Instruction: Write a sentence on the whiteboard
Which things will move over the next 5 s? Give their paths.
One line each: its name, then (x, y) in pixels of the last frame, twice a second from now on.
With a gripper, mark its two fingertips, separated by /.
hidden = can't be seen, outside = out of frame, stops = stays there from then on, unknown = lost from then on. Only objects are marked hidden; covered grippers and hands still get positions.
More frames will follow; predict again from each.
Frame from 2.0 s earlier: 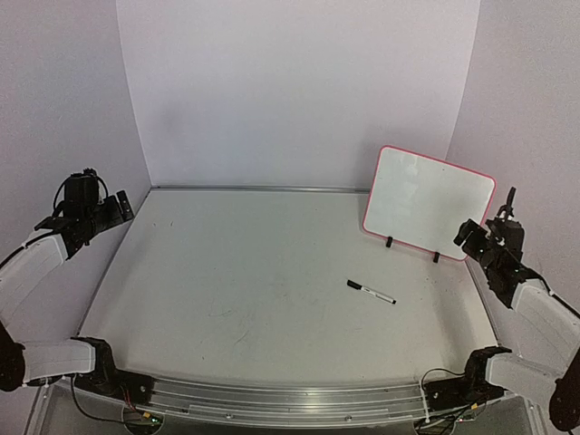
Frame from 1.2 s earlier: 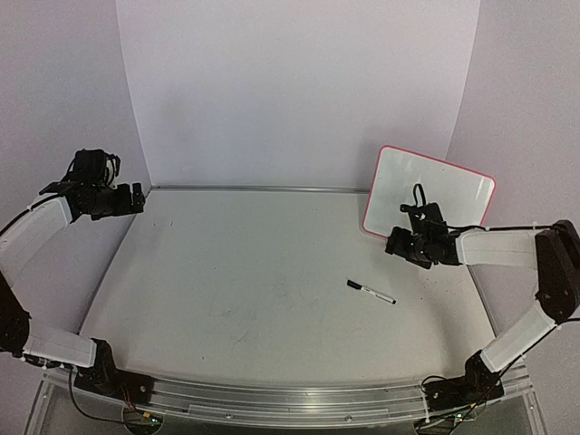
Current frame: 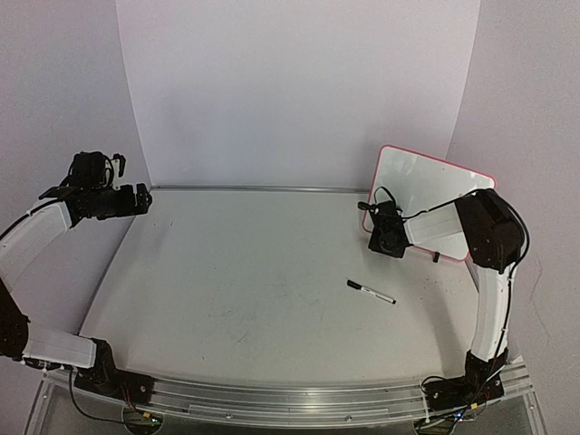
red-framed whiteboard: (428, 203) (428, 202) (427, 202) (387, 209) (338, 216) (320, 221) stops
left gripper: (150, 202)/(150, 197) (150, 202)/(150, 197) (150, 202)/(150, 197) (150, 202)/(150, 196) (150, 200)/(150, 195) (150, 201)/(150, 195) (154, 207)/(154, 201) (166, 220)/(165, 215) (178, 233)/(177, 228) (190, 245)/(188, 241) (201, 252)/(200, 248)
right gripper: (379, 242)/(393, 243) (386, 241)/(392, 242) (385, 241)/(391, 242) (345, 258)/(352, 259) (299, 272)/(306, 272) (283, 278)/(293, 278) (286, 282)/(302, 280) (312, 286)/(327, 282) (338, 290)/(352, 283) (359, 296)/(372, 286) (361, 302)/(371, 293)

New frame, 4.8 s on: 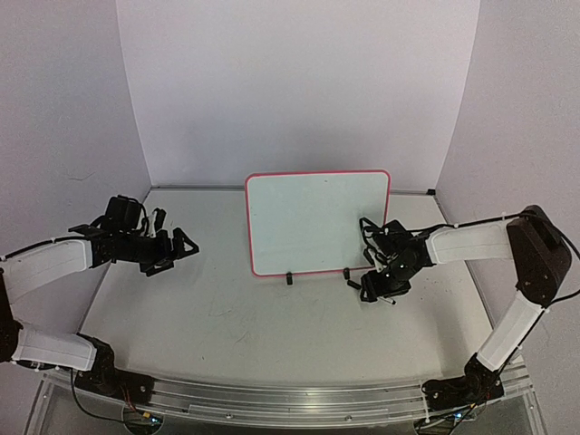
white marker pen: (374, 293) (364, 300) (348, 298) (321, 289) (299, 289) (296, 293) (295, 293) (287, 267) (279, 240) (271, 216) (271, 220)
black marker cap: (354, 285) (348, 286) (333, 278) (301, 267) (277, 268) (274, 272) (272, 272) (261, 251) (249, 229) (238, 210) (239, 213)
left gripper: (198, 251)/(197, 247) (205, 253)/(204, 250) (227, 258)/(226, 254) (263, 260)/(262, 256) (276, 263)/(277, 260) (275, 271)/(276, 265) (276, 275)/(276, 268) (264, 253)/(264, 246) (252, 231)/(251, 224) (241, 210)/(239, 204) (242, 213)/(240, 207)
right gripper: (363, 300)/(374, 290) (358, 305)/(366, 298) (345, 300)/(350, 295) (316, 289)/(320, 284) (293, 288)/(298, 284) (291, 292)/(295, 287) (288, 292)/(293, 288) (279, 271)/(280, 264) (270, 250)/(267, 240) (262, 230)/(255, 218) (260, 228)/(254, 216)

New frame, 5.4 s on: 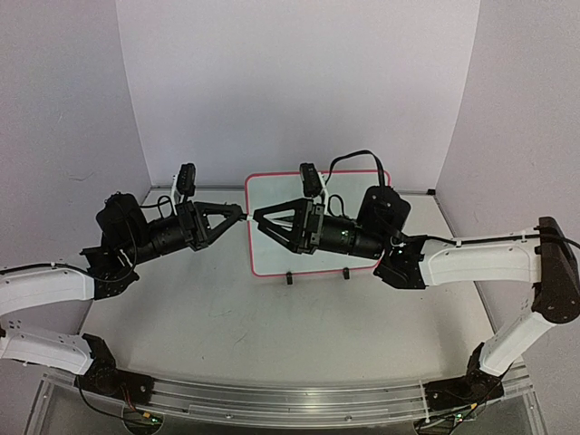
white marker pen: (271, 223) (270, 229) (268, 227) (267, 223) (267, 224) (268, 227) (269, 229) (274, 229) (296, 230) (320, 236) (322, 246)
black marker cap: (239, 216) (238, 220) (237, 221) (236, 218) (235, 219) (236, 222) (238, 224) (233, 222) (207, 213) (211, 258) (215, 284)
left gripper: (242, 216)/(240, 209) (241, 220)/(239, 214) (239, 220)/(237, 214) (238, 217)/(237, 211) (238, 218)/(236, 212) (239, 221)/(237, 215) (240, 223)/(239, 217) (236, 221)/(234, 215) (209, 213)/(207, 208) (213, 259)/(214, 253) (216, 286)/(219, 280)
right gripper: (258, 227)/(254, 214) (261, 229)/(254, 215) (260, 230)/(254, 217) (257, 229)/(253, 218) (257, 229)/(253, 217) (257, 230)/(253, 220) (257, 230)/(255, 224) (263, 230)/(262, 225) (292, 232)/(293, 227) (314, 237)/(315, 233) (315, 247)/(316, 244)

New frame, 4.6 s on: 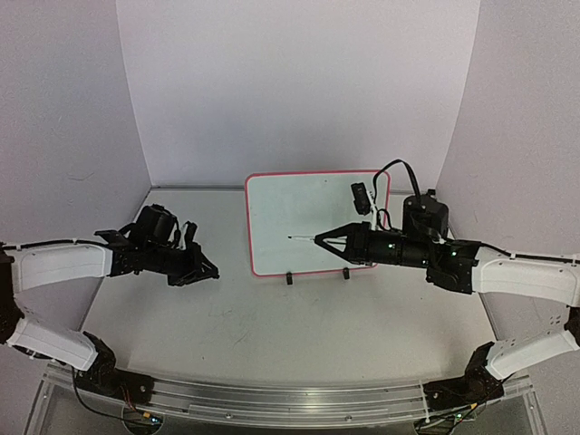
white marker pen: (321, 240) (323, 247) (326, 252) (328, 240) (312, 219) (292, 208) (280, 201) (275, 197) stops
black marker cap: (213, 274) (216, 287) (221, 298) (226, 302) stops
left gripper: (216, 275)/(217, 269) (216, 288)/(220, 283) (215, 294)/(222, 291) (217, 267)/(227, 265) (233, 226)/(239, 221) (241, 211)/(247, 205) (245, 211)/(249, 206) (252, 213)/(254, 208) (254, 214)/(256, 209) stops
right gripper: (314, 241)/(315, 237) (316, 249)/(316, 245) (318, 254)/(319, 250) (318, 241)/(319, 238) (302, 220)/(304, 216) (283, 209)/(284, 205) (273, 201)/(274, 197) (268, 198)/(270, 194) stops

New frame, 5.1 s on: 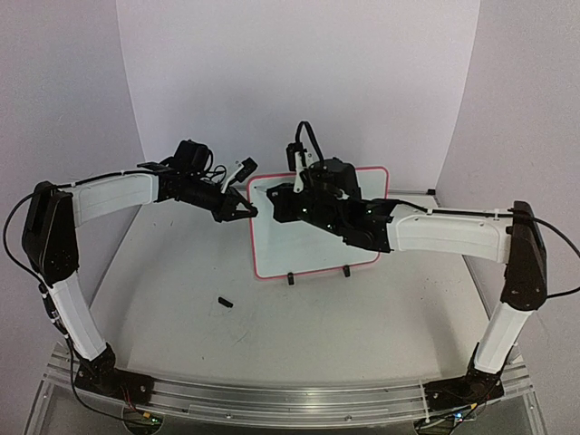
white marker pen: (274, 193) (277, 196) (276, 196) (275, 196) (274, 197) (275, 201) (278, 215) (279, 222) (278, 208) stops
right gripper: (266, 194)/(268, 189) (271, 196)/(273, 191) (269, 196)/(271, 192) (268, 196)/(270, 192) (266, 197)/(268, 192) (268, 201)/(270, 197) (271, 215)/(272, 211) (272, 223)/(273, 218) (271, 208)/(273, 204) stops

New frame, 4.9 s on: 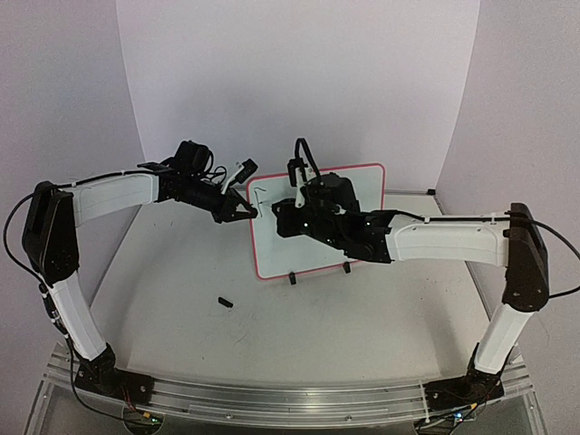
white marker pen: (278, 209) (281, 209) (284, 208) (298, 203) (305, 204) (302, 203) (301, 202) (300, 206) (300, 211) (302, 212) (303, 204)
right gripper: (271, 209)/(273, 205) (274, 209)/(275, 205) (276, 208)/(278, 204) (289, 204)/(291, 200) (295, 205)/(296, 201) (292, 205)/(293, 200) (291, 203)/(292, 199) (290, 208)/(291, 204) (289, 213)/(290, 208) (291, 214)/(292, 209) (293, 207)/(294, 202)

